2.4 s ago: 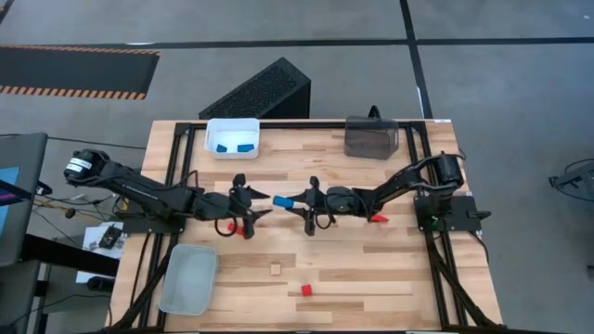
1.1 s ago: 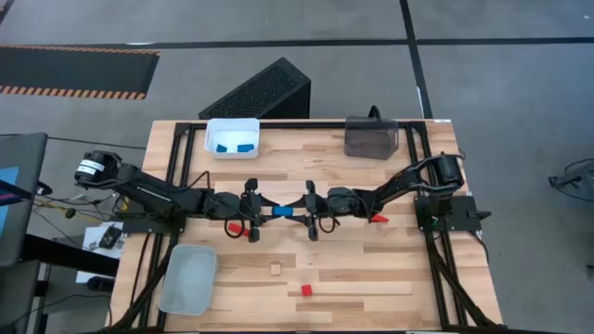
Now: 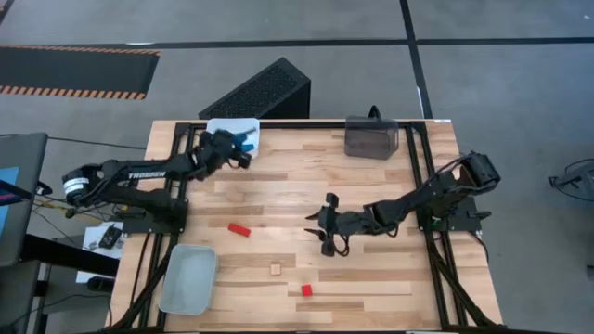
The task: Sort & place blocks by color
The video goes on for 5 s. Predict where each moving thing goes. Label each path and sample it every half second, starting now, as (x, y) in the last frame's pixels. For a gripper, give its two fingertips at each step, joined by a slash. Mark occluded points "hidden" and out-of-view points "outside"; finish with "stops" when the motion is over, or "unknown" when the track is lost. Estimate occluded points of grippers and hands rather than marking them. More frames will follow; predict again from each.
blue block: (239, 139) hidden hidden hidden hidden hidden hidden (230, 148) stops
red wedge block: hidden hidden hidden hidden (378, 218) (378, 218) hidden hidden hidden hidden (317, 218)
robot's left gripper: (235, 138)/(241, 141) (227, 137)/(233, 139) (224, 139)/(233, 143) (238, 128)/(246, 134) (258, 138)/(264, 147) (260, 154)/(265, 165) (271, 174)/(276, 185) (280, 181)/(283, 193) (279, 179)/(283, 191) (278, 179)/(283, 190) (292, 195)/(292, 207)
robot's right gripper: (304, 229)/(306, 217) (303, 227)/(304, 218) (298, 219)/(299, 209) (290, 193)/(292, 187) (310, 187)/(312, 180) (322, 194)/(324, 188) (348, 201)/(350, 195) (384, 219)/(385, 212) (385, 222)/(387, 214) (374, 222)/(375, 220) (324, 215)/(324, 213)

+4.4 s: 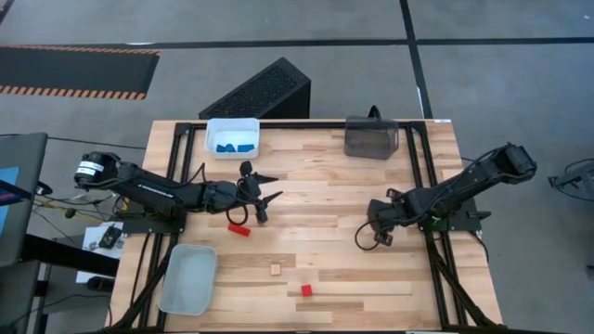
red wedge block: hidden (317, 218) (313, 216) (308, 212) (307, 208) (307, 207) (307, 206) (297, 196) (278, 200) (257, 216) (241, 231)
robot's left gripper: (279, 179)/(283, 190) (287, 185)/(288, 197) (301, 200)/(301, 216) (304, 209)/(301, 227) (305, 199)/(304, 218) (309, 198)/(309, 214) (309, 203)/(309, 208) (303, 191)/(304, 197) (274, 191)/(276, 197) (246, 215)/(247, 221) (243, 231)/(244, 237)
robot's right gripper: (377, 222)/(378, 218) (332, 209)/(332, 207) (311, 217)/(311, 214) (305, 214)/(305, 212) (304, 210)/(305, 208) (305, 211)/(305, 208) (305, 211)/(305, 208) (307, 201)/(309, 193) (310, 194)/(313, 186) (310, 192)/(313, 185) (309, 201)/(311, 194)

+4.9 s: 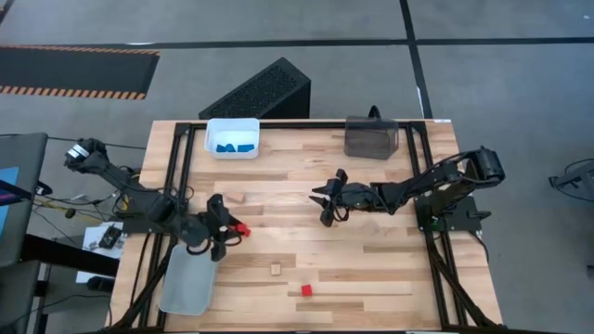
red wedge block: (240, 228) (243, 241) (241, 250) (236, 254) (232, 258) (228, 261) (222, 261) (217, 262) hidden hidden hidden
robot's left gripper: (243, 226)/(244, 232) (245, 246)/(245, 251) (242, 247)/(242, 253) (239, 252)/(240, 257) (234, 259)/(234, 265) (230, 259)/(230, 265) (225, 257)/(225, 263) (215, 261)/(216, 266) (196, 266)/(198, 271) (200, 258)/(202, 264) (199, 270)/(202, 277)
robot's right gripper: (309, 198)/(312, 191) (309, 211)/(311, 204) (307, 201)/(309, 194) stops

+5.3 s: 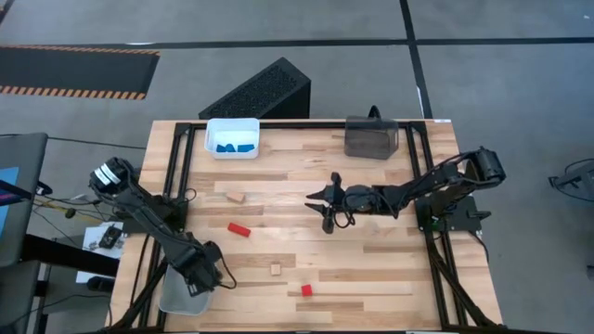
robot's left gripper: (190, 265)/(193, 275) (224, 229)/(227, 240) (272, 223)/(273, 234) (278, 207)/(280, 218) (285, 189)/(288, 200) (288, 197)/(290, 209) (278, 206)/(281, 218) (285, 212)/(288, 223) (282, 214)/(286, 224) (283, 208)/(287, 219) (283, 207)/(287, 217)
robot's right gripper: (304, 204)/(306, 197) (303, 217)/(305, 207) (303, 231)/(305, 219) (307, 238)/(309, 227) (314, 254)/(316, 243) (319, 264)/(320, 252) (319, 264)/(320, 253) (306, 273)/(305, 258) (308, 293)/(303, 278) (312, 301)/(303, 287) (310, 301)/(301, 288)

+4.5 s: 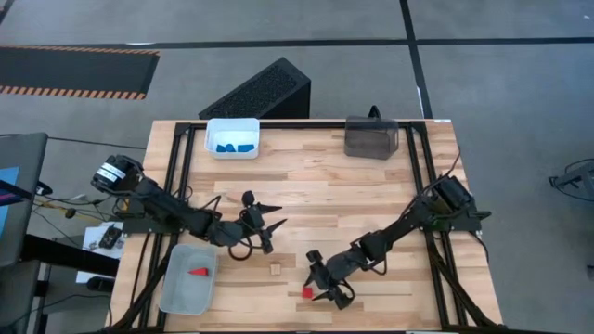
red cube: (307, 292) hidden hidden hidden hidden hidden (310, 248) (310, 248) (309, 248) (310, 247) (308, 239)
robot's left gripper: (283, 208)/(287, 219) (283, 207)/(287, 217) (276, 208)/(281, 218) (270, 208)/(275, 218) (270, 208)/(275, 218) (271, 211)/(276, 221) (277, 222)/(280, 234) (288, 235)/(290, 246) (291, 228)/(294, 247) (291, 231)/(293, 249) (282, 218)/(288, 235)
robot's right gripper: (312, 301)/(303, 287) (310, 301)/(301, 288) (300, 264)/(296, 253) (295, 248)/(294, 235) (303, 248)/(302, 233) (297, 247)/(296, 238) (306, 240)/(306, 237) (313, 242)/(312, 238) (313, 260)/(309, 243) (305, 254)/(303, 243) (303, 246)/(303, 239)

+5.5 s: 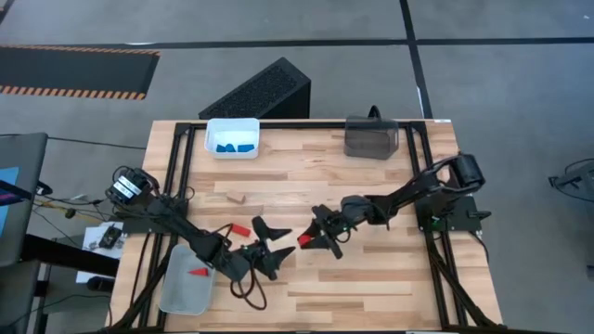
red cube: (304, 240) (303, 244) (291, 242) (277, 239) (262, 237) (241, 245) (220, 253) (213, 255) (208, 254) hidden (209, 254)
robot's left gripper: (292, 231)/(295, 247) (300, 236)/(302, 258) (308, 235)/(308, 249) (296, 232)/(298, 239) (261, 233)/(264, 241) (208, 267)/(210, 274) (196, 258)/(202, 269) (215, 244)/(219, 256) (224, 220)/(229, 232) (219, 210)/(224, 221) (221, 197)/(228, 208)
robot's right gripper: (301, 249)/(299, 242) (300, 254)/(296, 247) (301, 255)/(297, 247) (301, 253)/(295, 240) (294, 226)/(293, 212) (295, 229)/(294, 215) (295, 232)/(294, 217) (294, 234)/(292, 218) (256, 222)/(257, 208) (239, 200)/(244, 188) (237, 202)/(241, 190)

